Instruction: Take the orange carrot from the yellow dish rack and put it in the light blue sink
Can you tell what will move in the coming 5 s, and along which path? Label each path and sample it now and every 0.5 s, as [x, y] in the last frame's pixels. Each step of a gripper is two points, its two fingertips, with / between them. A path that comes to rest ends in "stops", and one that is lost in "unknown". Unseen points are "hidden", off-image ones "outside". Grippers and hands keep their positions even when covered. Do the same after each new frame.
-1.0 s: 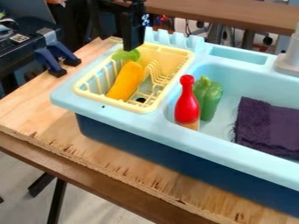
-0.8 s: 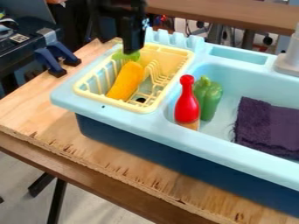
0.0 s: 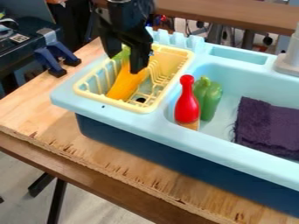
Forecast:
orange plush carrot: [126, 78] [126, 78] [125, 79] [123, 76] [132, 59] [170, 34] [234, 52] [253, 67] [246, 100] [252, 124] [255, 127]
black robot gripper: [112, 57]/[135, 72] [118, 69]/[143, 84] [114, 81]/[138, 96] [111, 78]/[129, 88] [120, 58]/[134, 66] [158, 29]/[170, 36] [219, 50]/[231, 58] [237, 64]/[249, 72] [227, 98]/[237, 107] [221, 109]/[235, 125] [218, 67]/[239, 86]

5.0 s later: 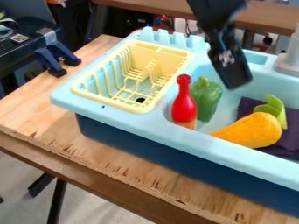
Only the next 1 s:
black robot gripper: [218, 67]/[239, 86] [177, 34]/[199, 48] [158, 29]/[188, 43]

